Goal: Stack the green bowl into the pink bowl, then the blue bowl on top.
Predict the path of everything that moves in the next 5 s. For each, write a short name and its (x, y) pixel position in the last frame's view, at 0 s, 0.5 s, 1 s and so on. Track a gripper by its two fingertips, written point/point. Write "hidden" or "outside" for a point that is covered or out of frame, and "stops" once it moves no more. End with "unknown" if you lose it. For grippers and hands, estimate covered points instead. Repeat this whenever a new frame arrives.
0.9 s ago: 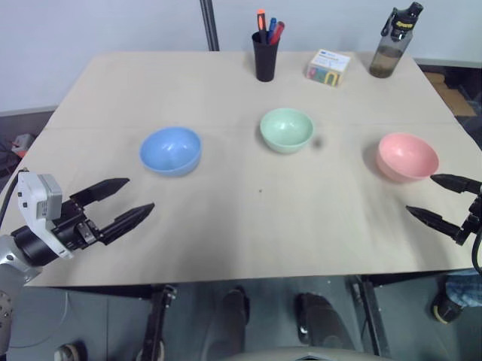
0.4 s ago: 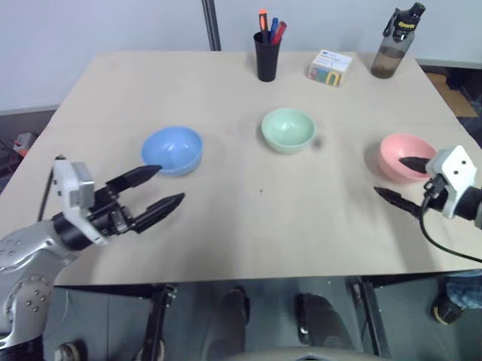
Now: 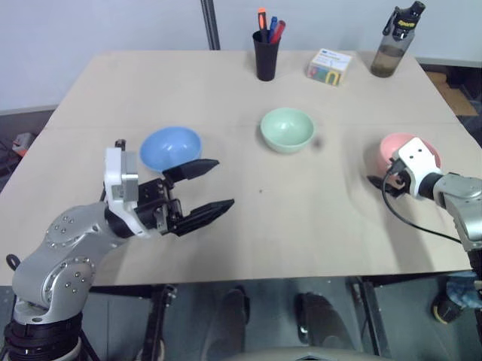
pink bowl: (407, 157) (396, 151) (292, 176) (267, 177) (267, 178) (267, 178) (267, 178) (268, 178) (268, 178) (267, 178) (273, 177)
green bowl: (287, 130) (285, 130) (282, 130) (279, 130) (277, 129) (289, 123) (278, 148) (271, 169) (268, 173) (267, 174) (273, 173)
blue bowl: (171, 150) (169, 151) (167, 152) (164, 153) (160, 153) (161, 153) (161, 153) (163, 153) (163, 153) (158, 151) (224, 132)
left gripper: (219, 162)/(234, 200) (221, 165)/(236, 202) (203, 165)/(223, 199) (197, 165)/(218, 197) (190, 168)/(215, 199) (180, 172)/(209, 202) (182, 173)/(208, 203) (171, 169)/(200, 196) (162, 156)/(183, 173) (166, 159)/(175, 167) (231, 154)/(240, 162)
right gripper: (390, 160)/(367, 177) (377, 160)/(366, 167) (280, 193)/(273, 212) (284, 138)/(276, 180) (288, 123)/(288, 156) (287, 146)/(288, 153) (277, 165)/(278, 176) (273, 158)/(273, 191) (291, 137)/(280, 178) (304, 136)/(289, 177) (350, 157)/(332, 195)

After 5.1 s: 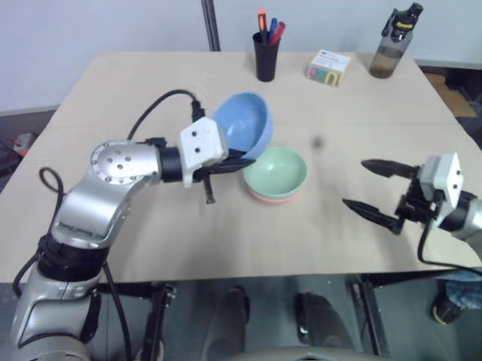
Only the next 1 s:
blue bowl: (241, 128) (276, 168) (273, 168)
left gripper: (247, 153)/(256, 160) (280, 148)/(282, 177) (201, 158)/(221, 189)
right gripper: (361, 162)/(342, 199) (378, 168)/(355, 210) (375, 169)/(356, 208)

